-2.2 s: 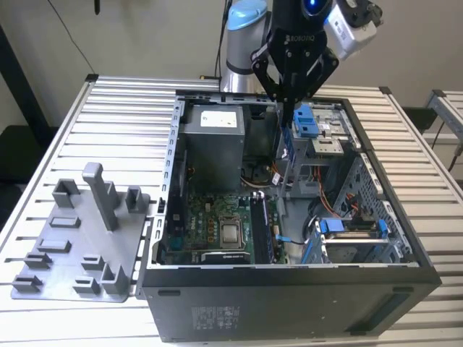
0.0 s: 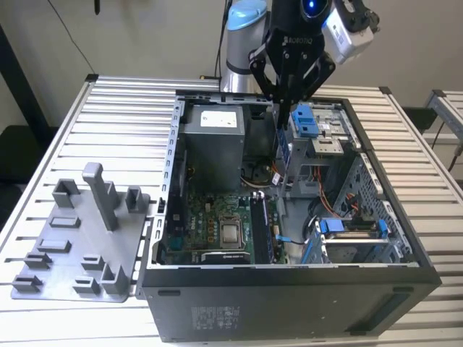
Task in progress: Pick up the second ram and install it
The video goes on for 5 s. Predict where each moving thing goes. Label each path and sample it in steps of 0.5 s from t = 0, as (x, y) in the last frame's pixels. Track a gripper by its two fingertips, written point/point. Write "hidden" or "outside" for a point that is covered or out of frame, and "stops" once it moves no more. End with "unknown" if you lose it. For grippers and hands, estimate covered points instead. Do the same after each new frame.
RAM stick: (281, 133) (281, 134) (281, 135) (281, 136) (280, 137) (280, 138) (280, 139) (280, 140) (280, 141) (280, 143) (279, 145)
black two-finger gripper: (280, 129)/(285, 129) (280, 130)/(285, 129) (279, 131)/(285, 130) (279, 132)/(284, 131) (279, 133)/(284, 132) (279, 133)/(284, 133) (279, 134)/(284, 134) (279, 135)/(284, 134) (278, 136)/(283, 136) (277, 138)/(283, 137) (277, 140)/(282, 139)

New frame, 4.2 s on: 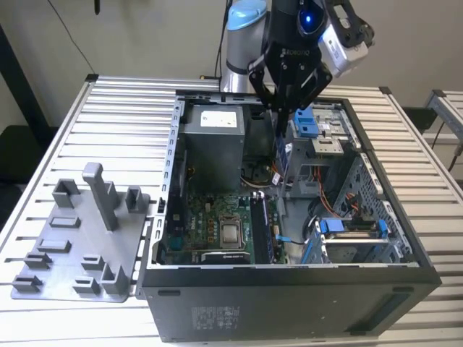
RAM stick: (280, 142) (279, 144) (279, 146) (279, 147) (278, 149) (278, 151) (278, 152) (278, 154) (277, 156) (277, 157) (276, 159)
black two-finger gripper: (278, 137)/(283, 136) (277, 139)/(282, 138) (277, 141)/(282, 140) (277, 142)/(282, 142) (276, 144)/(281, 143) (276, 146)/(281, 145) (276, 147)/(281, 146) (276, 149)/(281, 148) (275, 150)/(280, 150) (275, 152)/(280, 152) (274, 154)/(279, 154)

